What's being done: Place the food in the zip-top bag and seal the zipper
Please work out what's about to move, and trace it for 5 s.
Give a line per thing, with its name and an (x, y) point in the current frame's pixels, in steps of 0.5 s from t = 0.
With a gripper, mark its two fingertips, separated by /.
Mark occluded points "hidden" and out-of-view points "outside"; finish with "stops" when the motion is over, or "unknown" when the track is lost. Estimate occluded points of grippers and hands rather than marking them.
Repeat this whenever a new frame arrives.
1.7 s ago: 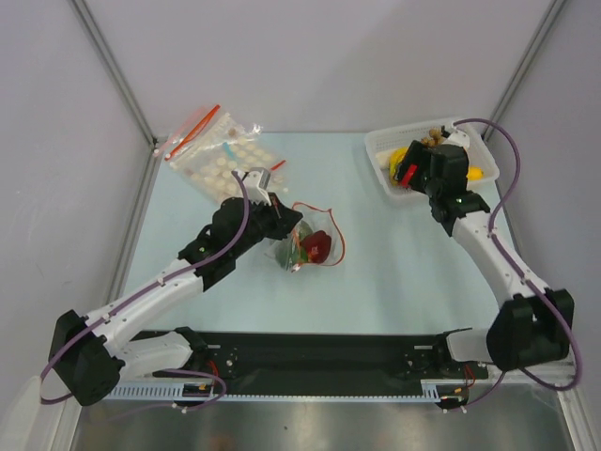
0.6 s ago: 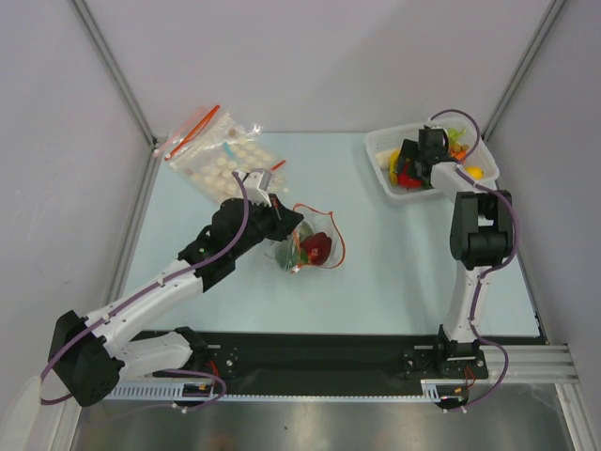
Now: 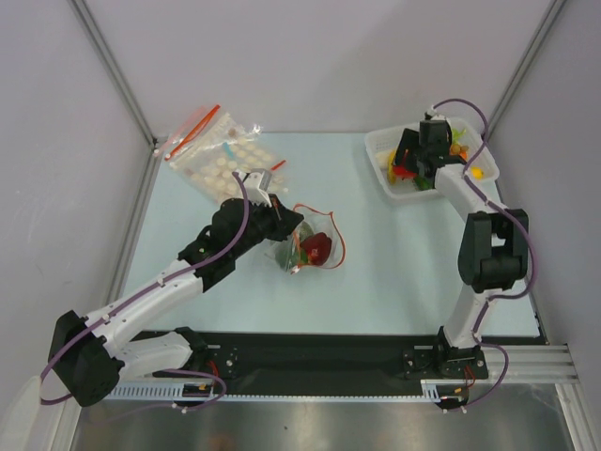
clear zip-top bag with orange zipper: (307, 240) (306, 242) (305, 244) (311, 246) (316, 248) (312, 246) (303, 243) (294, 236) (290, 234) (290, 236) (295, 236)
red tomato: (406, 167) (367, 191) (327, 224) (316, 235) (318, 233) (309, 235) (299, 232) (288, 226) (283, 224) (284, 226) (288, 226)
dark red fruit: (316, 248) (316, 249) (316, 252) (326, 254) (333, 253) (326, 254) (315, 251) (308, 241) (304, 238) (304, 242) (307, 242)
round green melon: (292, 250) (291, 251) (291, 253) (301, 261) (308, 264) (300, 259) (289, 255) (282, 250) (279, 248) (279, 250) (283, 251)
small dark green fruit: (299, 256) (298, 258) (297, 259) (305, 266) (311, 269) (304, 264) (294, 257) (287, 251) (284, 249) (285, 251) (288, 253)
robot's left gripper: (302, 216)/(302, 216) (303, 217)/(303, 217) (299, 218)/(299, 218) (310, 228)/(310, 228) (313, 229)/(313, 229) (301, 220)/(301, 220) (291, 215)/(291, 215) (282, 210)/(282, 210) (270, 207)/(270, 207) stops
robot's right gripper: (398, 160)/(420, 166) (369, 176)/(393, 179) (314, 235)/(335, 220) (305, 237)/(328, 222) (305, 237)/(332, 222) (318, 224)/(348, 213) (325, 229)/(345, 222) (320, 234)/(341, 227) (322, 241)/(322, 241) (316, 237)/(333, 232) (317, 242)/(327, 239)

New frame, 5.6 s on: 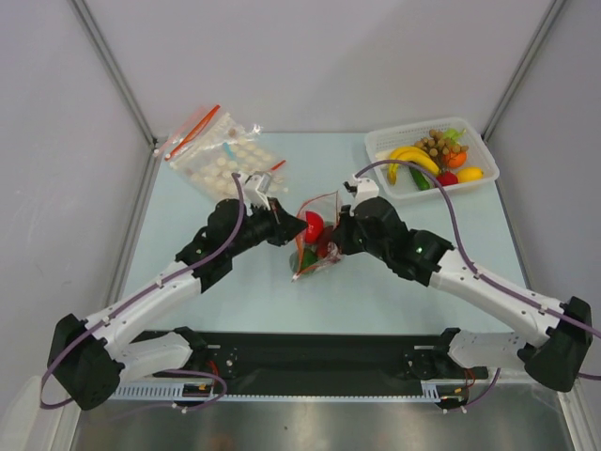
clear zip-top bag with orange zipper: (316, 238) (326, 236) (333, 234) (333, 234) (333, 234) (333, 233) (333, 226) (326, 231) (324, 237) (328, 239) (336, 238)
red tomato: (311, 226) (315, 226) (317, 225) (317, 225) (317, 225) (317, 226) (318, 224) (316, 224) (316, 229) (317, 230) (336, 230)
dark red fruit: (328, 242) (336, 238) (342, 235) (343, 235) (343, 235) (343, 235) (343, 233) (333, 244) (333, 250) (334, 252) (340, 253)
round green melon: (308, 256) (317, 256) (323, 255) (324, 256) (324, 256) (324, 253) (323, 247) (319, 244) (317, 248) (317, 251) (330, 250)
small dark green fruit: (307, 259) (318, 259) (326, 256) (328, 256) (328, 256) (327, 255) (325, 249) (309, 244) (308, 252) (307, 253) (312, 239)
robot's left gripper: (306, 223)/(307, 223) (323, 230)/(334, 236) (314, 220)/(333, 236) (303, 240)/(327, 262) (303, 257)/(325, 282) (307, 264)/(329, 290) (323, 268)/(323, 268) (300, 251)/(301, 252) (301, 262)/(301, 262) (300, 262)/(300, 262) (303, 238)/(304, 238)
robot's right gripper: (331, 235)/(331, 235) (350, 232)/(350, 232) (356, 225)/(356, 225) (358, 223)/(358, 223) (356, 223)/(356, 223) (354, 223)/(354, 223) (355, 222)/(355, 222) (351, 218)/(366, 221) (345, 219)/(371, 209) (359, 208)/(359, 208) (377, 216)/(377, 216)

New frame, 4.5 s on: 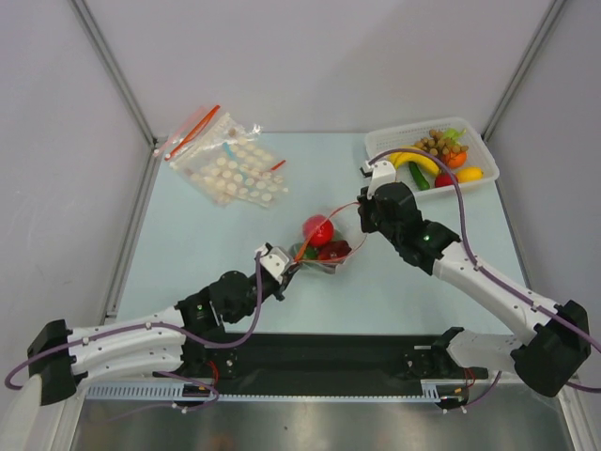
clear zip-top bag with orange zipper: (329, 239) (336, 238) (334, 248) (322, 257) (317, 265) (319, 265) (319, 263) (318, 265) (319, 269) (320, 274) (311, 284)
red tomato: (317, 230) (337, 230) (337, 239) (329, 243) (326, 249) (325, 250) (326, 248) (327, 247) (328, 247) (331, 253) (326, 263)
dark red fruit: (334, 252) (340, 253) (339, 263) (334, 268) (330, 272) (330, 274) (330, 272) (327, 267) (326, 267) (328, 275) (320, 284)
round green melon: (317, 251) (330, 250) (327, 260) (317, 274) (314, 279) (313, 280) (313, 279) (312, 280) (311, 281) (308, 284) (298, 294)
small dark green fruit: (307, 253) (313, 238) (312, 249) (302, 263) (296, 268) (295, 269) (295, 268) (294, 266) (294, 266) (295, 268) (289, 276)
robot's left gripper: (300, 261)/(300, 261) (303, 237)/(304, 238) (307, 251)/(307, 251) (302, 250)/(303, 251) (297, 252)/(298, 253) (298, 256)/(298, 257) (295, 256)/(295, 256) (294, 257)/(294, 257) (289, 251)/(295, 260) (282, 244)/(295, 261) (297, 259)/(297, 260)
robot's right gripper: (361, 208)/(361, 208) (376, 218)/(376, 218) (355, 232)/(391, 215) (313, 259)/(329, 221) (304, 253)/(302, 218) (300, 262)/(291, 232) (296, 270)/(285, 241) (293, 255)/(288, 240) (293, 252)/(293, 252) (302, 253)/(302, 253) (297, 257)/(297, 257)

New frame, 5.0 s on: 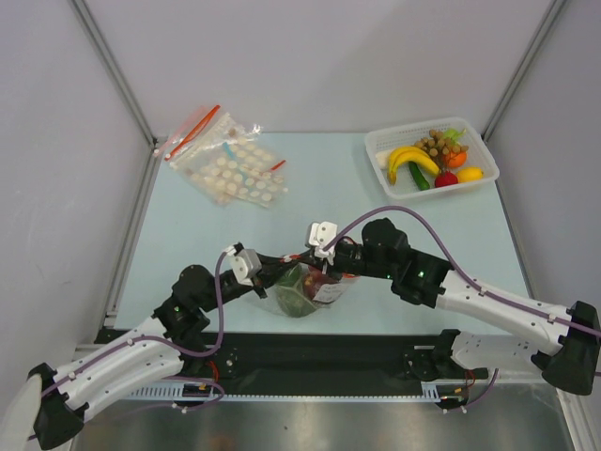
clear zip-top bag with orange zipper: (310, 285) (314, 289) (316, 293) (314, 294) (303, 296) (294, 293) (292, 287) (303, 272) (321, 276) (325, 284) (328, 297)
red tomato: (326, 264) (327, 274) (328, 279) (327, 278) (321, 277) (314, 272) (311, 264) (316, 250) (333, 256) (336, 264) (335, 273)
dark red fruit: (319, 285) (324, 294) (325, 299) (323, 298) (313, 296) (305, 291) (300, 284) (303, 272) (322, 272) (326, 280) (330, 290)
round green melon: (298, 295) (301, 298) (303, 301) (301, 302) (290, 304) (284, 303) (288, 301) (309, 284) (328, 288) (333, 294) (330, 308)
small dark green fruit: (288, 276) (292, 281) (294, 285) (292, 285) (281, 286) (271, 281) (264, 274) (275, 260) (293, 262) (297, 272) (297, 284)
robot's left gripper: (297, 260)/(297, 260) (304, 272)/(304, 272) (306, 275)/(306, 275) (303, 273)/(303, 273) (292, 270)/(292, 270) (279, 263)/(279, 263) (255, 253)/(255, 253) (250, 250)/(250, 250) (255, 238)/(270, 251) (288, 252)/(298, 272) (306, 263)/(313, 284)
robot's right gripper: (297, 258)/(297, 258) (297, 274)/(299, 255) (296, 283)/(296, 266) (295, 274)/(295, 274) (293, 271)/(293, 271) (294, 266)/(294, 266) (296, 259)/(296, 259) (306, 254)/(306, 254) (318, 256)/(318, 256) (321, 265)/(321, 265) (321, 274)/(321, 274)

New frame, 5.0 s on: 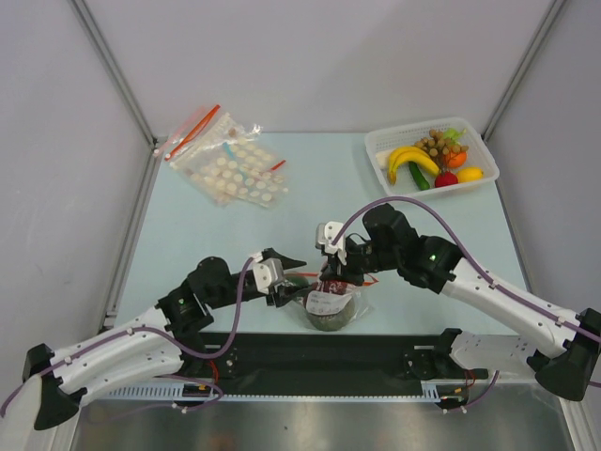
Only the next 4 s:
clear zip-top bag with orange zipper: (329, 298) (327, 293) (305, 282) (297, 278) (296, 279) (310, 279) (320, 259) (322, 248) (322, 248)
red tomato: (335, 273) (331, 269) (313, 256) (307, 253) (305, 253) (321, 258) (337, 245) (345, 233) (345, 233)
dark red fruit: (331, 291) (328, 288) (305, 276) (294, 270) (290, 270) (302, 268) (317, 243) (316, 229) (316, 229)
round green melon: (330, 309) (329, 304) (306, 294) (296, 292) (292, 294) (312, 295) (324, 274) (332, 260) (332, 260)
small dark green fruit: (297, 285) (296, 285) (276, 273) (269, 268) (268, 269) (286, 269) (300, 260) (300, 249) (300, 249)
robot's left gripper: (307, 264)/(313, 285) (311, 274)/(311, 274) (283, 258)/(283, 258) (272, 251)/(272, 251) (268, 248)/(268, 248) (272, 242)/(274, 245) (273, 226)/(297, 245) (244, 224)/(276, 234) (249, 232)/(280, 239)
robot's right gripper: (321, 274)/(321, 274) (320, 274)/(320, 274) (310, 260)/(310, 260) (320, 255)/(320, 255) (336, 257)/(336, 257) (341, 250)/(342, 247) (339, 232)/(368, 211) (368, 197)/(403, 202) (366, 201)/(399, 204)

